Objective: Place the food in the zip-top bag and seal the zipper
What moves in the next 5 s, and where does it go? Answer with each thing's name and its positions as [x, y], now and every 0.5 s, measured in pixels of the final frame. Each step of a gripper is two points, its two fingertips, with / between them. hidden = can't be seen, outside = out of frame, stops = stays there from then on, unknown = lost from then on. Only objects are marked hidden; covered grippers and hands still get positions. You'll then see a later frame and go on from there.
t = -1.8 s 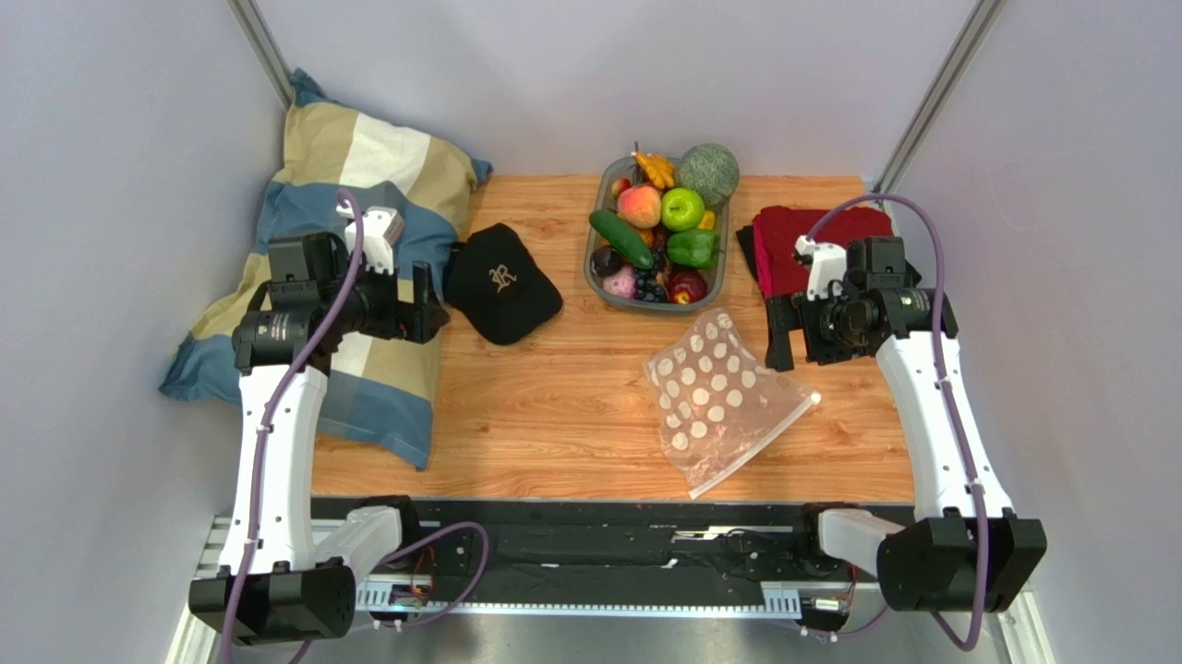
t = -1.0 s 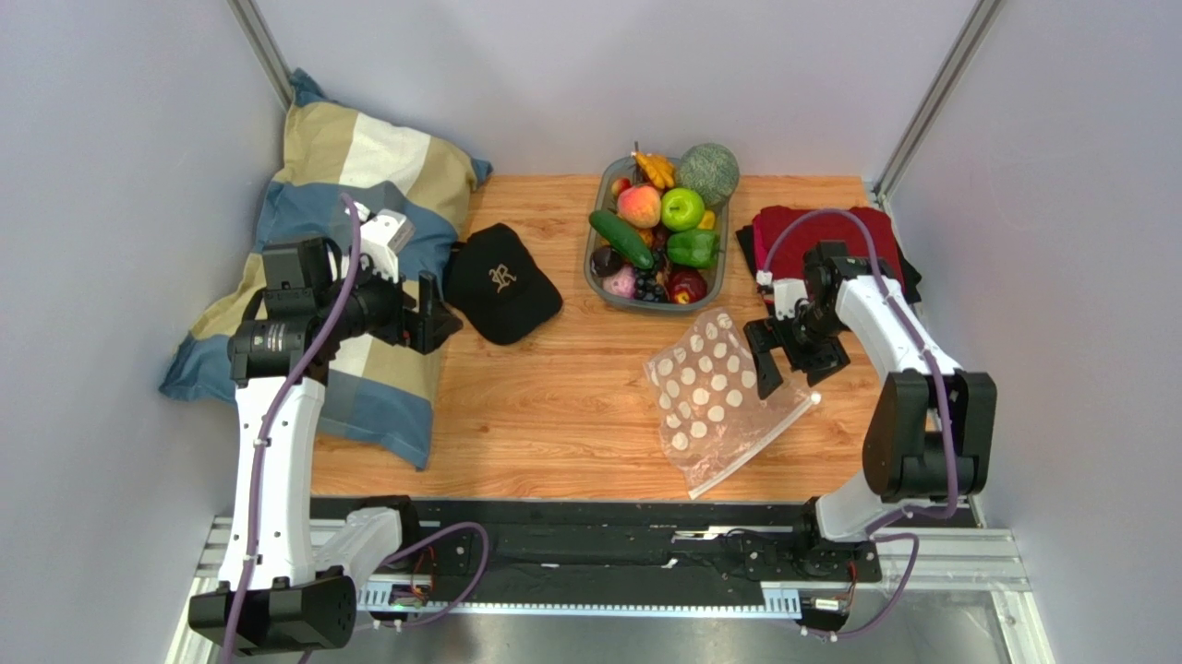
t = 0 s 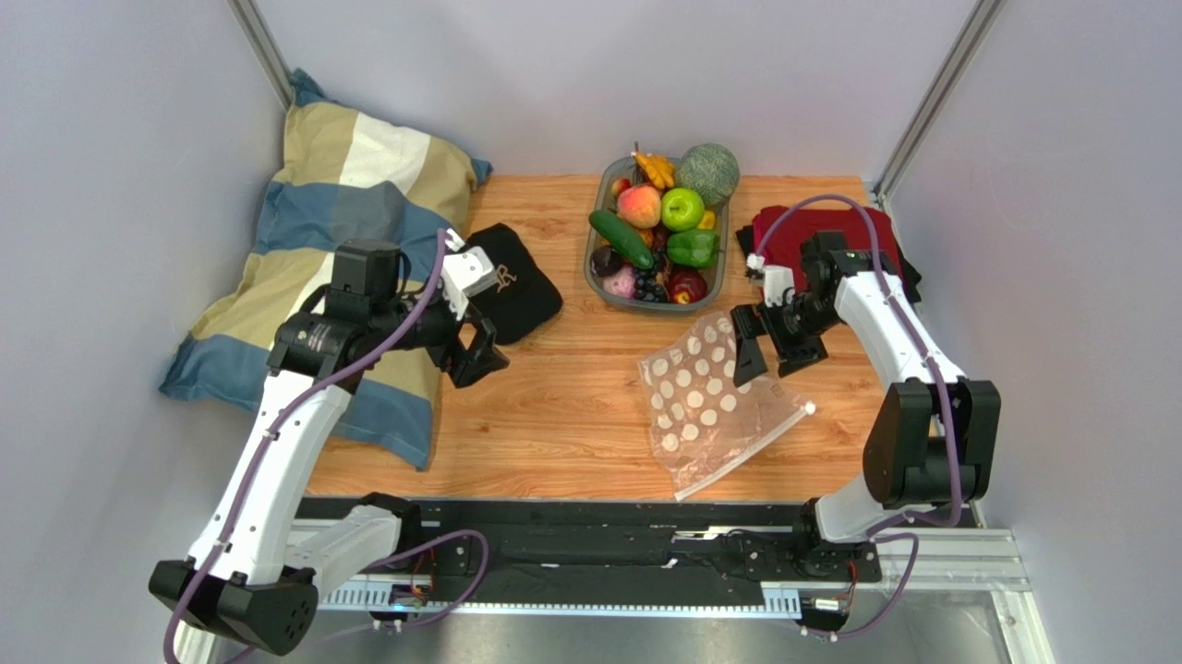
clear polka-dot zip-top bag: [715, 402] [711, 402] [715, 313] [736, 253] [747, 242] [744, 251] [692, 322] [679, 354] [693, 355] [696, 355] [672, 371]
robot's left gripper: [482, 319]/[508, 361] [488, 332]/[514, 374] [502, 316]/[535, 340] [582, 265]/[610, 276] [683, 260]/[702, 262] [713, 270]/[713, 270] [681, 318]/[681, 318] [699, 348]/[699, 348] [700, 351]/[700, 351] [699, 350]/[699, 350] [624, 344]/[624, 344]
robot's right gripper: [737, 383]/[777, 374] [737, 389]/[755, 385] [749, 320]/[749, 320] [767, 288]/[767, 288] [775, 277]/[775, 277] [768, 284]/[763, 295] [772, 250]/[804, 257] [713, 351]/[746, 330] [700, 357]/[733, 335] [699, 350]/[708, 344] [738, 349]/[738, 349]

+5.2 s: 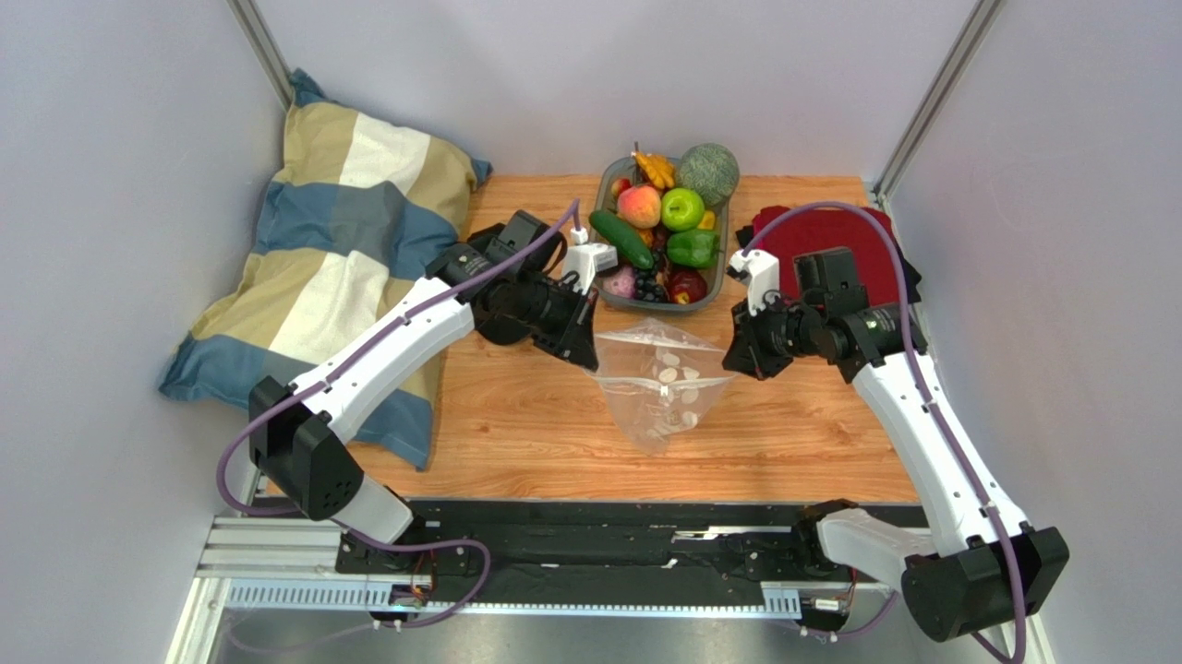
green cucumber: [622, 238] [622, 238] [622, 238] [622, 238] [622, 238] [622, 238] [623, 237] [628, 228] [652, 222] [678, 337] [657, 360]
robot's left gripper: [594, 365]/[594, 365] [593, 353]/[593, 353] [588, 300]/[608, 323] [600, 225]/[617, 276] [636, 234]/[627, 279] [646, 240]/[632, 273] [648, 243]/[639, 262] [643, 236]/[640, 243] [658, 217]/[660, 234] [708, 305]/[713, 317] [673, 339]/[680, 349]
robot's right gripper: [728, 364]/[728, 364] [724, 387]/[724, 387] [733, 389]/[733, 389] [730, 389]/[730, 389] [731, 386]/[731, 386] [732, 386]/[732, 386] [730, 388]/[730, 388] [728, 388]/[728, 388] [718, 378]/[718, 378] [701, 370]/[701, 370] [702, 359]/[702, 359]

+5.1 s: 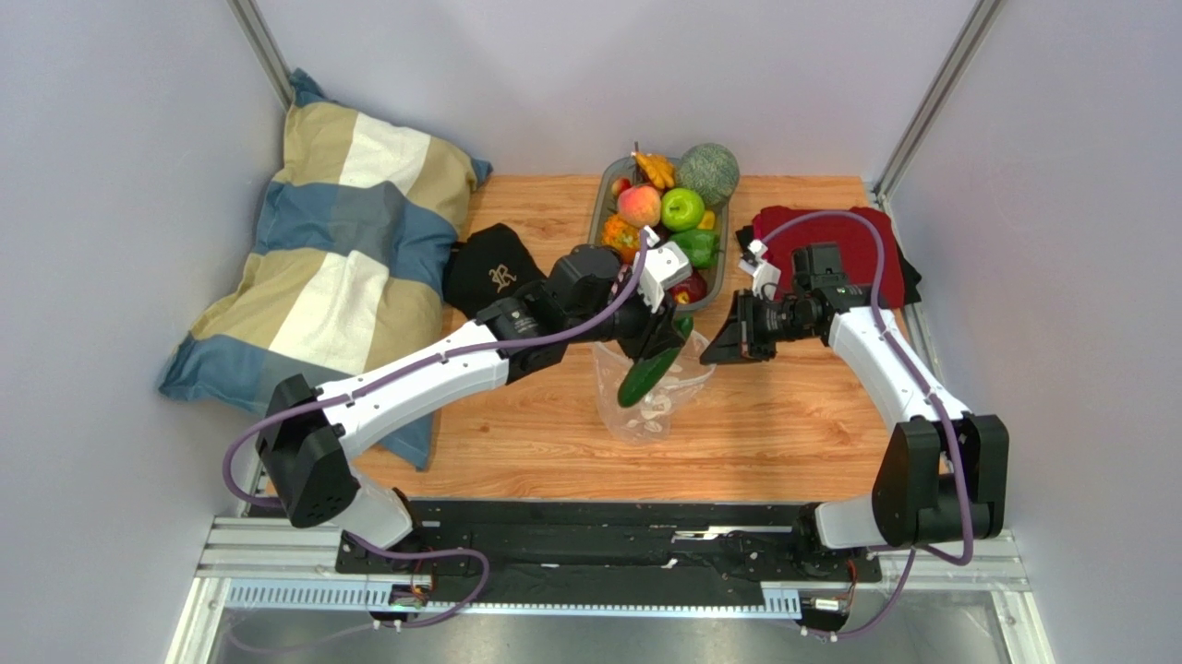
green cucumber: [654, 363] [671, 326] [640, 381] [641, 397] stops
orange-pink peach: [639, 207] [639, 207] [639, 207] [639, 207] [639, 207] [639, 207] [639, 207] [640, 207] [654, 270] [653, 350] [625, 363]
robot's left gripper: [676, 328]/[684, 338] [696, 288]/[703, 300] [658, 329]/[678, 351] [621, 203]/[662, 231] [612, 185]/[652, 200] [624, 206]/[661, 218] [624, 205]/[660, 213] [616, 203]/[647, 211] [653, 268]/[671, 308] [645, 327]/[666, 367] [586, 267]/[617, 300]

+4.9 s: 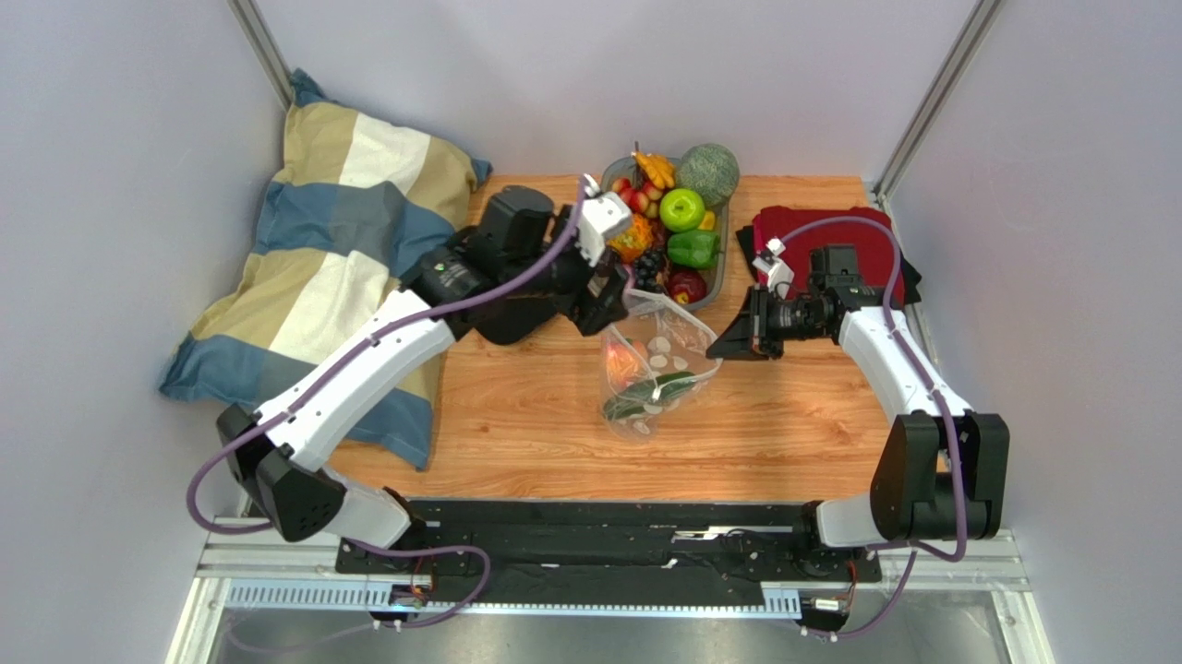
clear polka-dot zip-top bag: [656, 363] [656, 365] [658, 356] [708, 358] stops
green cucumber: [648, 397] [650, 398] [650, 395] [706, 389] stops
orange-pink peach: [624, 363] [626, 361] [623, 356] [680, 353] stops
dark purple round fruit: hidden hidden hidden hidden [606, 262] [606, 262] [607, 259] [628, 247] [694, 254] [704, 363] [714, 361]
robot's left gripper: [598, 275]/[629, 314] [611, 312]/[623, 320] [627, 323]/[627, 323] [658, 313]/[666, 319] [614, 192]/[653, 215] [593, 239]/[620, 269] [600, 253]/[612, 269] [610, 233]/[620, 247] [704, 243]/[711, 262] [704, 308]/[716, 348] [622, 197]/[659, 227]
robot's right gripper: [708, 353]/[708, 353] [707, 357]/[707, 357] [715, 355]/[715, 355] [776, 363]/[776, 363] [787, 374]/[787, 374] [787, 374]/[787, 374] [780, 372]/[780, 372] [776, 368]/[776, 368] [766, 359]/[766, 359] [767, 360]/[767, 360] [778, 363]/[778, 363]

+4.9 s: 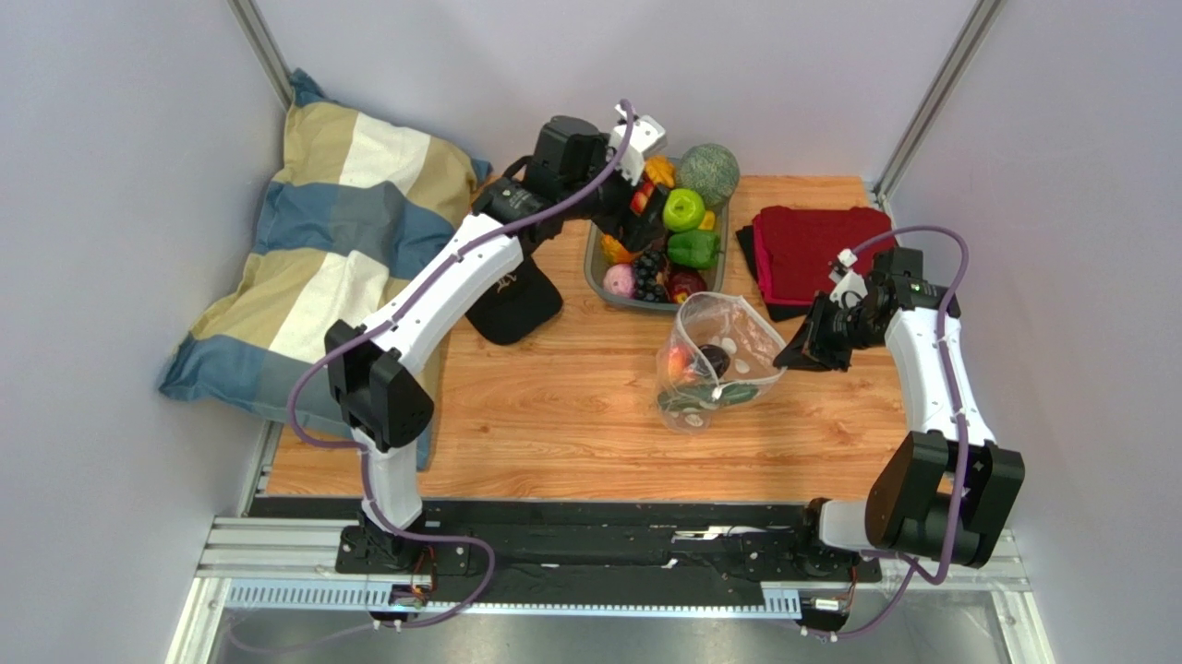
green cucumber: [711, 395] [716, 397] [717, 397] [715, 397] [712, 397] [709, 392] [715, 388] [723, 390] [733, 392] stops
bunch of dark grapes: [652, 277] [652, 277] [652, 277] [648, 267] [669, 216] [709, 272] [697, 326] [693, 345] stops
robot's left gripper: [634, 200]/[668, 234] [627, 247]/[662, 269] [638, 258]/[660, 271] [646, 255]/[646, 255] [663, 187]/[663, 187] [727, 284]/[727, 284] [699, 306]/[716, 333] [619, 210]/[656, 236] [606, 262]/[644, 276] [609, 279]/[646, 291] [614, 278]/[641, 288]
robot's right gripper: [777, 362]/[777, 362] [784, 364]/[784, 364] [784, 365]/[784, 365] [783, 365]/[783, 365] [776, 362]/[776, 362] [765, 354]/[765, 354] [762, 343]/[762, 343] [769, 345]/[769, 345] [789, 353]/[789, 353] stops

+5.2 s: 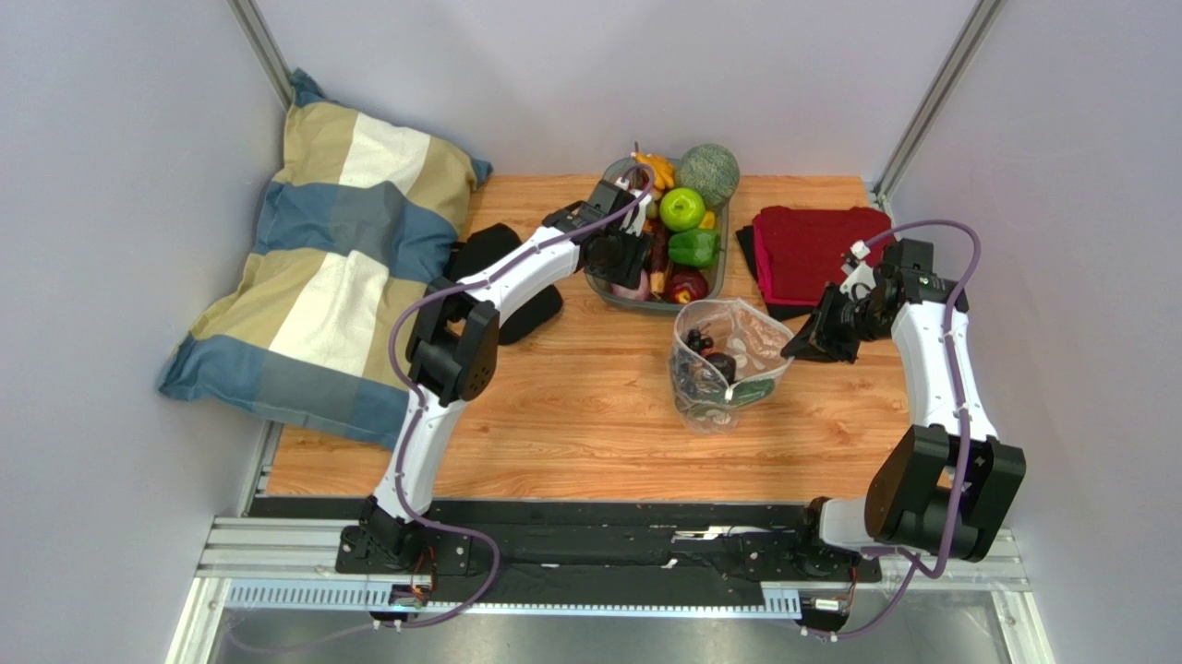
pink onion: [630, 284] [632, 282] [628, 284] [628, 284] [628, 284] [651, 275] [692, 259] [727, 334] [720, 343] stops
robot's left gripper: [616, 277]/[639, 285] [622, 261]/[632, 265] [611, 239]/[639, 250] [611, 275]/[640, 288] [611, 280]/[645, 296] [610, 263]/[640, 277] [669, 244]/[698, 267] [709, 304]/[738, 343] [656, 182]/[699, 208] [649, 190]/[693, 203] [658, 195]/[701, 208]

